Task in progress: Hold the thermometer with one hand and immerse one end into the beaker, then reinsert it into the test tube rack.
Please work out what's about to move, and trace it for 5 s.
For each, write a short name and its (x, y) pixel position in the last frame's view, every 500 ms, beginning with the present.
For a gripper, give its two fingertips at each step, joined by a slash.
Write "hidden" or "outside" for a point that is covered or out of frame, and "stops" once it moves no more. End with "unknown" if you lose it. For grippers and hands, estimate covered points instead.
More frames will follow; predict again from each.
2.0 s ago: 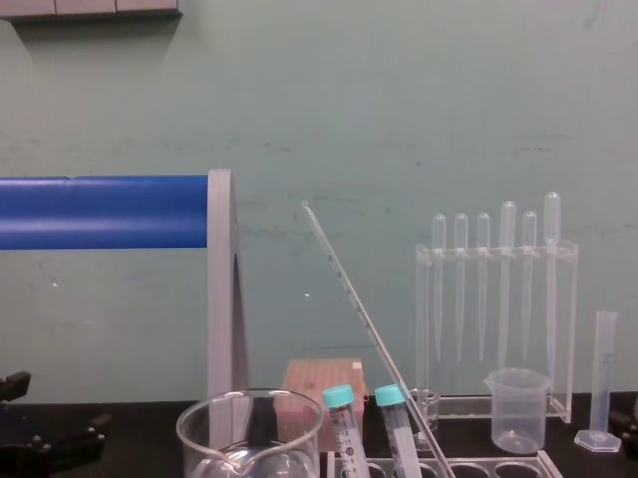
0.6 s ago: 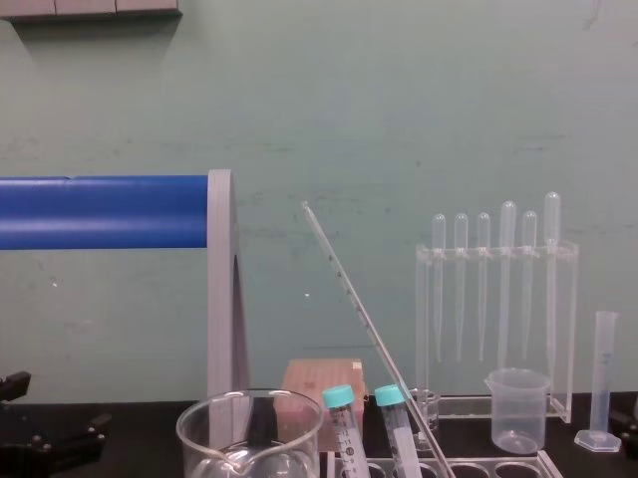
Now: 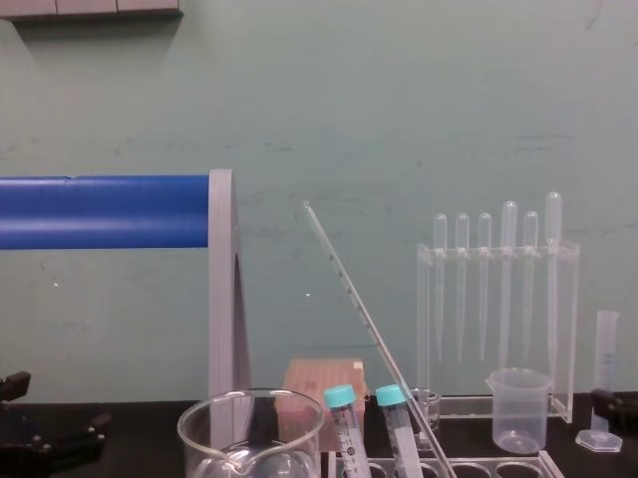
glass thermometer: (398, 374) (398, 374) (398, 374) (398, 374) (398, 374) (398, 373) (398, 371) (399, 334) (399, 204) (316, 195) (252, 216)
right gripper: (597, 401)/(636, 398) (491, 330)/(547, 313) (350, 305)/(405, 282) (296, 309)/(357, 281) (298, 307)/(354, 281) (310, 301)/(349, 282) (321, 294)/(343, 284) (337, 242)/(346, 238) (355, 74)/(365, 73) (274, 46)/(283, 44) (211, 67)/(220, 65)

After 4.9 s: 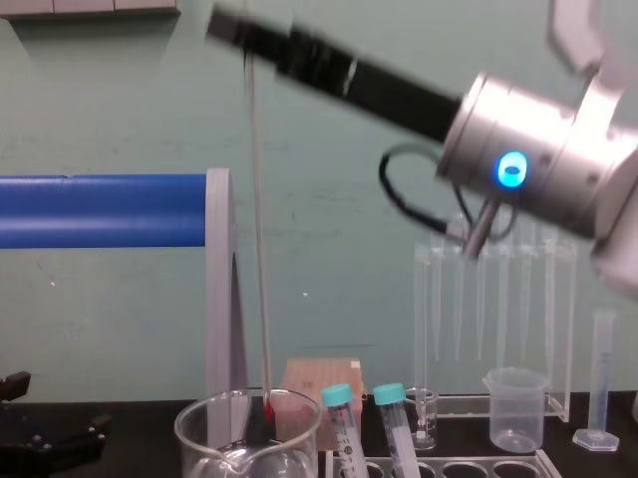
glass thermometer: (254, 189) (247, 291) (249, 309) (247, 317) (247, 319) (248, 321) (248, 321) stops
right gripper: (214, 25)/(223, 23) (202, 184)/(211, 181) (203, 200)/(212, 196) (201, 208)/(210, 204) (201, 211)/(210, 207) (200, 214)/(209, 210) (199, 216)/(208, 211) (199, 220)/(208, 215) (199, 222)/(208, 217) stops

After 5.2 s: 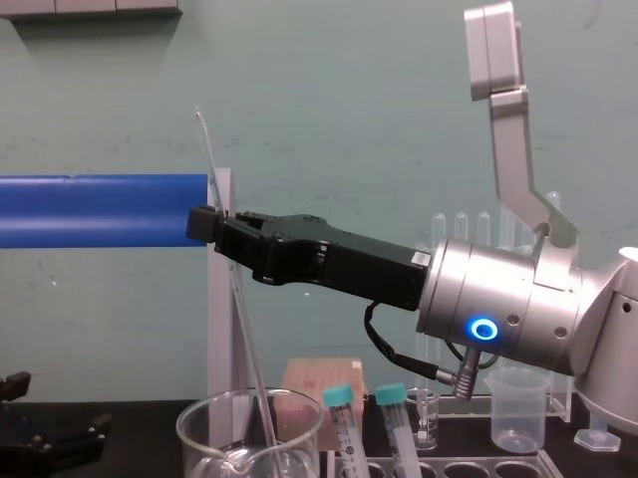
glass thermometer: (246, 327) (244, 329) (244, 329) (244, 314) (269, 214) (383, 104) (471, 249) (447, 289) (439, 327) (432, 345) (433, 344)
right gripper: (193, 224)/(202, 219) (192, 225)/(201, 220) (192, 225)/(201, 221) (193, 207)/(202, 203) (201, 130)/(210, 128) outside (433, 94)/(443, 93) (402, 180)/(411, 178) (389, 225)/(398, 221) (379, 244)/(388, 239) (380, 244)/(389, 239)

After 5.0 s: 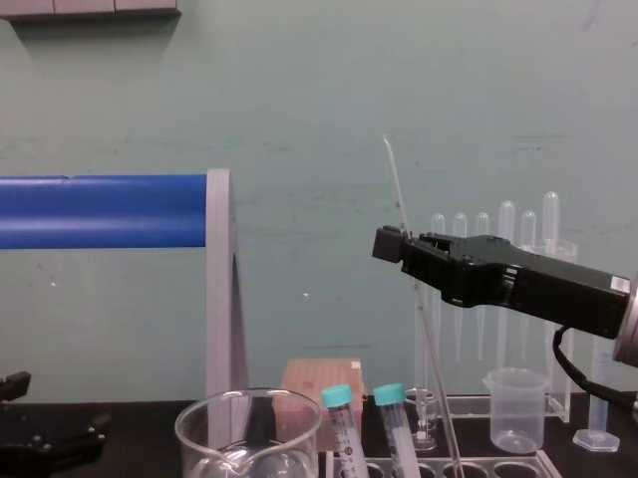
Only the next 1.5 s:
glass thermometer: (433, 344) (401, 372) stops
right gripper: (380, 244)/(389, 239) (365, 246)/(391, 232) (452, 291)/(464, 279) (539, 336)/(537, 325)

